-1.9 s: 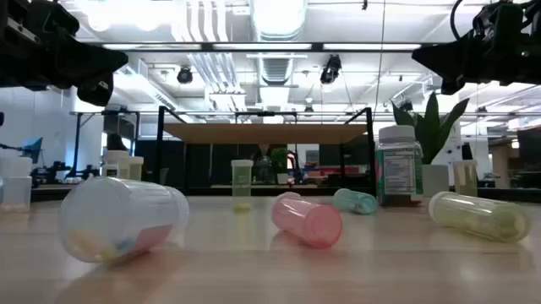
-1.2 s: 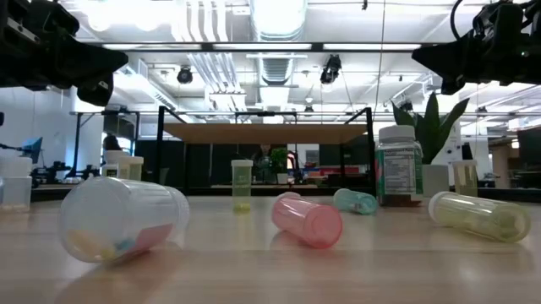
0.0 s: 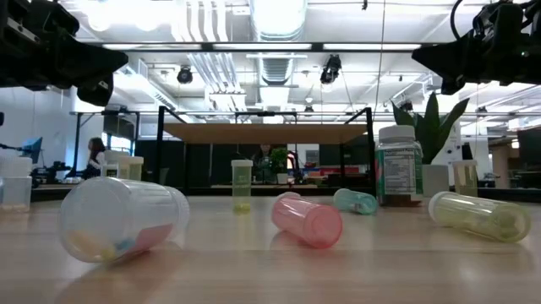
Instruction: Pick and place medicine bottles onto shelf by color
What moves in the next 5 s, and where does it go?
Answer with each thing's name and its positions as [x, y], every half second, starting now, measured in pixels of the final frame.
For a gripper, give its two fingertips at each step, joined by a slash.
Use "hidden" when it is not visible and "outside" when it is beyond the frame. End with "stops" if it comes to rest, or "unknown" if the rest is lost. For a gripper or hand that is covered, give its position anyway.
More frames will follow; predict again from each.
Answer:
robot's left gripper: [123, 68]/[123, 68] [123, 68]/[123, 68] [123, 68]/[123, 68] [123, 67]/[123, 67] [123, 67]/[123, 67] [120, 77]/[117, 75] [132, 50]/[126, 41] [146, 26]/[140, 16] [156, 71]/[153, 64] [150, 96]/[141, 79] [149, 143]/[131, 127]

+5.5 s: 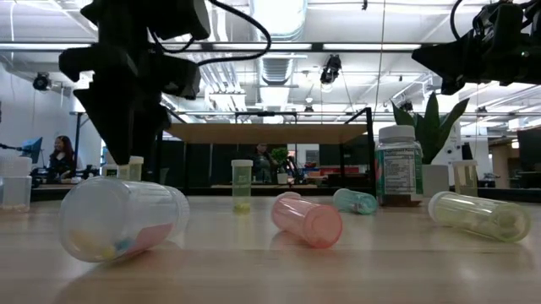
yellow pill vial with white cap: [130, 182] [131, 182] [132, 182] [133, 182] [133, 182] [133, 182] [133, 182] [133, 182] [133, 182] [134, 182] [134, 162]
robot's left gripper: [143, 174]/[124, 164] [141, 182]/[124, 176] [139, 181]/[126, 177] [141, 178]/[131, 175] [140, 178]/[131, 174] [140, 177]/[131, 174] [139, 179]/[130, 175] [143, 180]/[134, 177] [139, 194]/[130, 193] [138, 194]/[131, 192] [139, 182]/[134, 181]

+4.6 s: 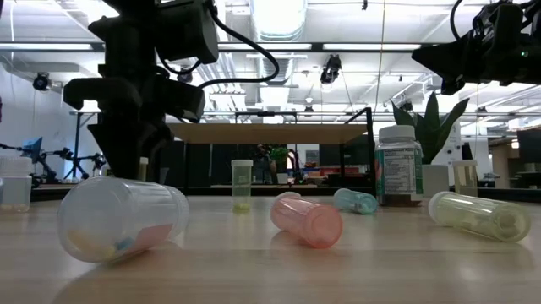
yellow pill vial with white cap: [134, 182] [134, 156] [163, 110] [197, 82] [199, 86] [208, 98] [203, 120] [202, 124] stops
robot's left gripper: [137, 193]/[132, 192] [137, 171]/[132, 169] [174, 105]/[171, 102] [199, 94]/[199, 92] [198, 94]/[198, 93] [206, 104]/[207, 103] [199, 126]/[200, 126] [195, 123]/[197, 123] [189, 94]/[192, 94] [171, 68]/[171, 61] [161, 49]/[157, 36]

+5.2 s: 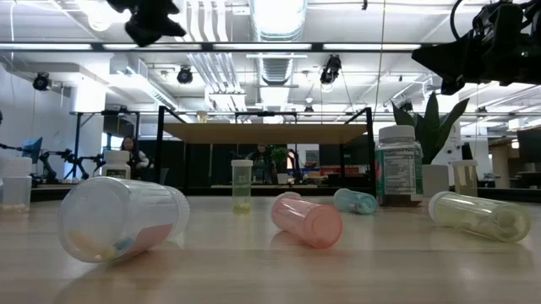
green-labelled supplement bottle: [399, 166] [399, 166] [399, 166] [399, 166] [399, 166] [399, 166] [396, 165] [397, 167] [397, 167] [396, 167] [390, 152]
robot's left gripper: [185, 30]/[178, 13] [208, 24]/[200, 7] [212, 4]/outside outside outside outside outside stops
robot's right gripper: [405, 73]/[405, 73] [404, 75]/[404, 75] [404, 75]/[404, 75] [404, 57]/[404, 57] [392, 72]/[390, 82] [386, 109]/[382, 125] [385, 124]/[380, 140] [396, 103]/[391, 122] [394, 133]/[392, 145] [386, 146]/[385, 155] [382, 137]/[382, 146]

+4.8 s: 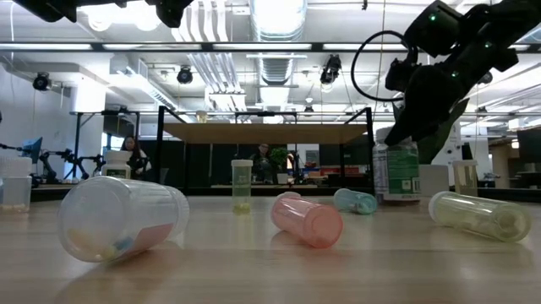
green-labelled supplement bottle: [396, 167] [382, 130] [339, 55] [316, 69] [320, 100] [325, 110] stops
robot's left gripper: outside outside outside outside outside outside outside outside [218, 17]/[218, 3] [224, 28]/[223, 15] [204, 9]/outside
robot's right gripper: [384, 145]/[383, 153] [372, 103]/[371, 119] [336, 12]/[335, 34] [307, 49]/[314, 59] [313, 87]/[322, 96] [316, 96]/[325, 104] [317, 86]/[327, 97] [332, 37]/[341, 51] outside/[348, 20] [389, 58]/[378, 83] [445, 101]/[432, 117]

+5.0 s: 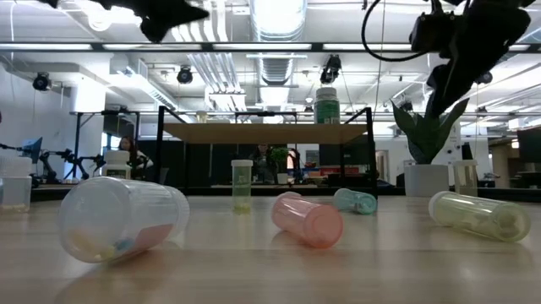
robot's left gripper: [204, 9]/outside outside outside stops
robot's right gripper: [445, 101]/[432, 117] [462, 123]/[439, 133] [469, 145]/[444, 151] [472, 151]/[449, 157] [465, 158]/[444, 163] [470, 179]/[448, 179] [466, 176]/[449, 177] [464, 176]/[452, 177] [464, 176]/[454, 176] [464, 168]/[454, 170] [468, 175]/[457, 176]

